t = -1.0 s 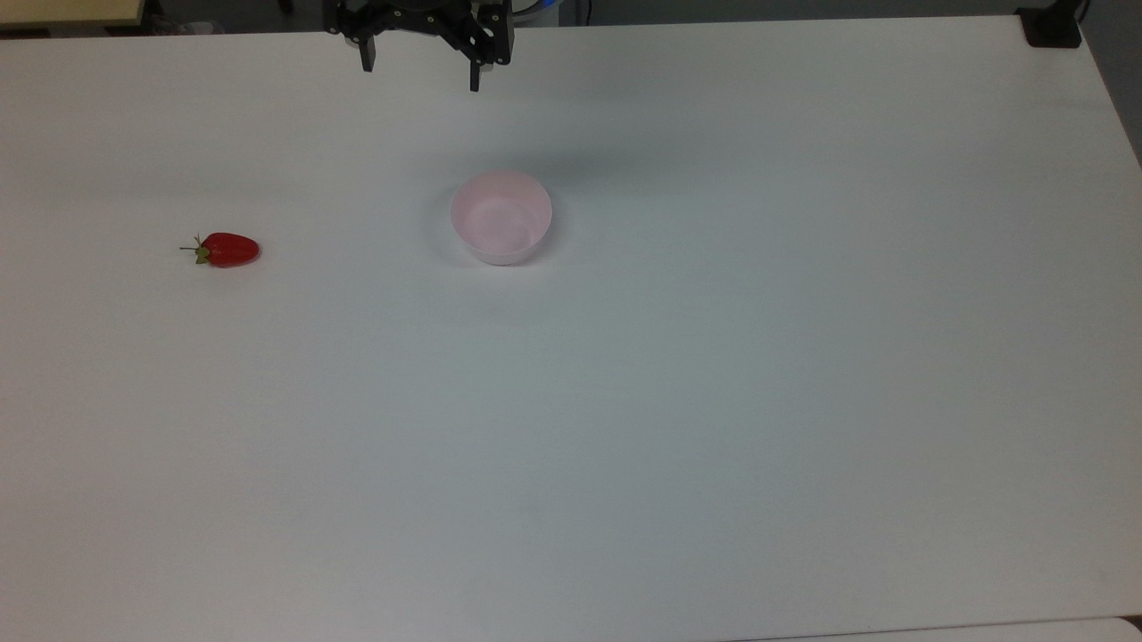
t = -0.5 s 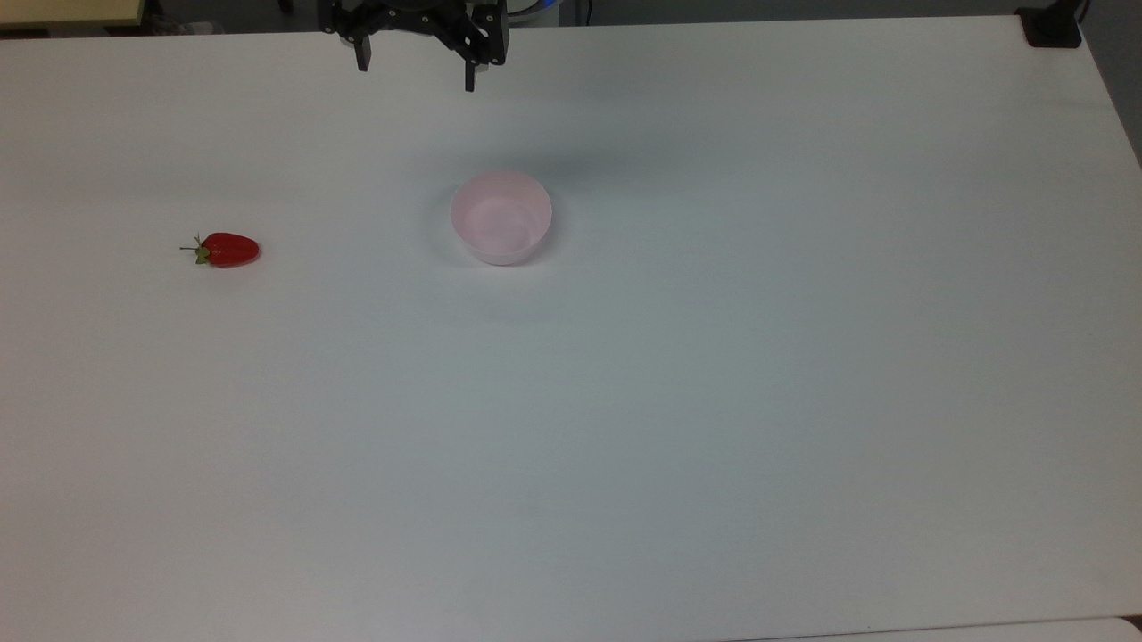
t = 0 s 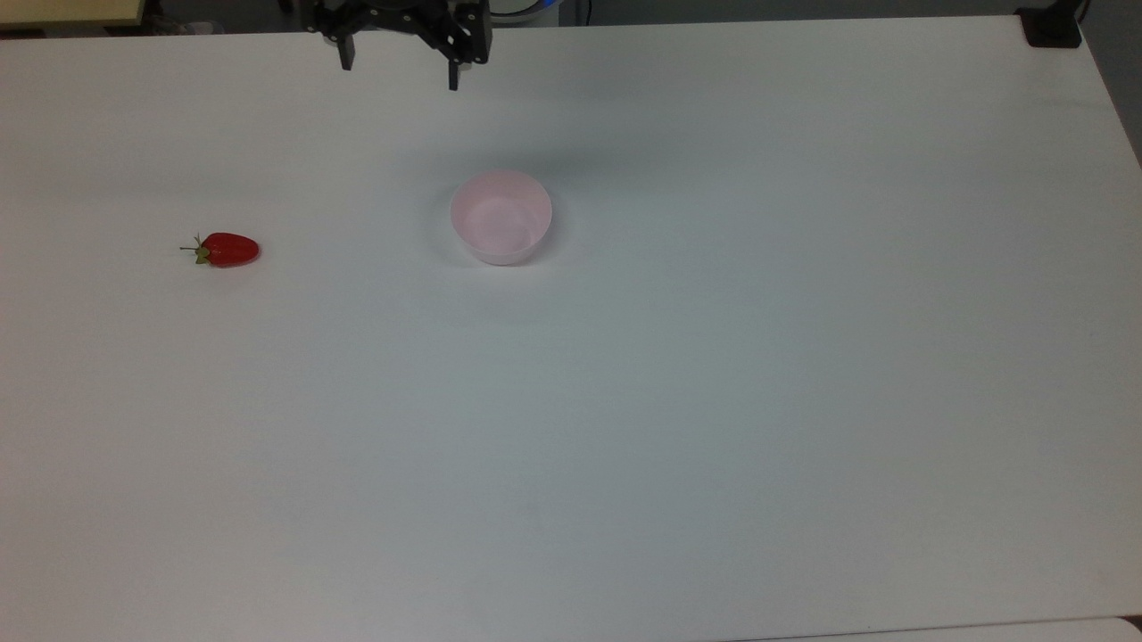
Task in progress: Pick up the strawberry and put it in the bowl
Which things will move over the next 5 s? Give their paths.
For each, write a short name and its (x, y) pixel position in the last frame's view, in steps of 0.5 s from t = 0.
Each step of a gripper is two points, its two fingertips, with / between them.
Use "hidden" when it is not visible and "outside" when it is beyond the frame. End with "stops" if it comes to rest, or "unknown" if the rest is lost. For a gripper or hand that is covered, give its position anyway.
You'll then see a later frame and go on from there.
red strawberry: (225, 250) (225, 250) (225, 250) (225, 250) (225, 250) (225, 250) (225, 252) (232, 255) (304, 243) (450, 211) (481, 218)
gripper: (353, 63)/(449, 81) (272, 79)/(370, 96) (195, 132)/(283, 154) (182, 155)/(252, 193) (190, 184)/(250, 227) (202, 220)/(247, 265) (213, 239)/(245, 272) (214, 250)/(237, 273) (292, 245)/(328, 259) (441, 211)/(480, 216) (448, 187)/(519, 197)

